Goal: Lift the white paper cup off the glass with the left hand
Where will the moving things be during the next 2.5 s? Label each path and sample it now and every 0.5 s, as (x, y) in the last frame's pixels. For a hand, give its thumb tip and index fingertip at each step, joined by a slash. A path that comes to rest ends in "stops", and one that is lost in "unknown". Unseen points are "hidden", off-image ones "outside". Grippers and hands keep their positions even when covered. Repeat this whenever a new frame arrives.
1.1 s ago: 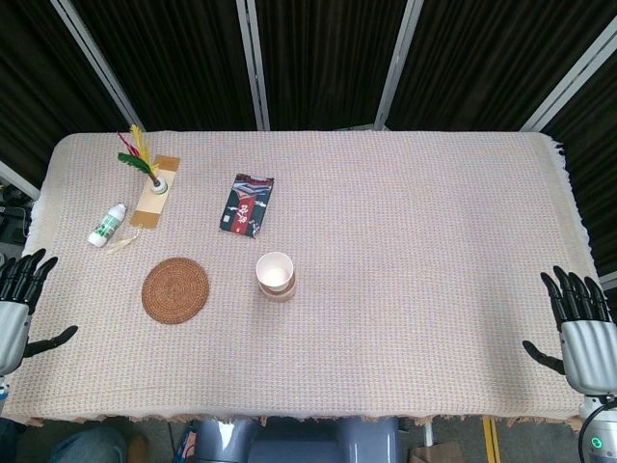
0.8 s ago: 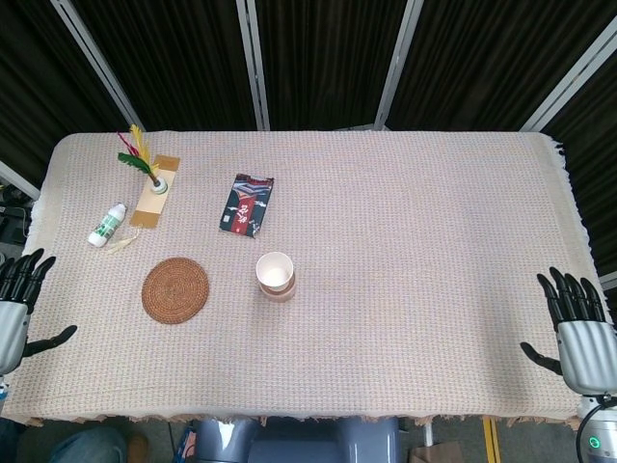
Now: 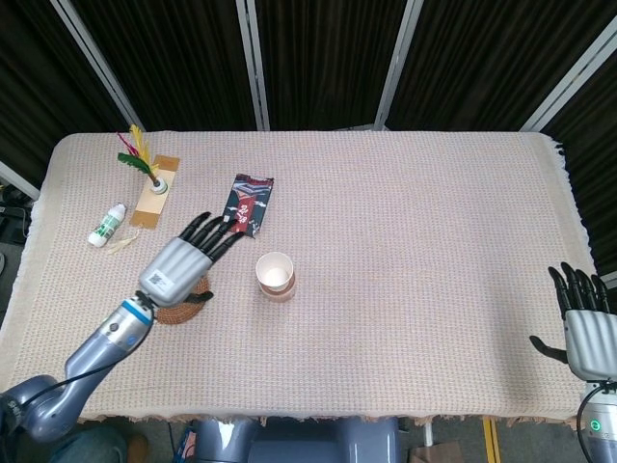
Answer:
white paper cup: (276, 272) (276, 272) (276, 272) (259, 267) (200, 270) (173, 283)
left robot hand: (212, 294)/(243, 233) (258, 291)/(294, 243) (268, 289)/(290, 257) (254, 280)/(270, 248) (197, 283)/(208, 250) (171, 296)/(179, 263)
right robot hand: (531, 338)/(550, 268) (545, 332)/(569, 263) (549, 329)/(575, 260) (546, 330)/(571, 262) (541, 333)/(563, 264) (539, 333)/(560, 264)

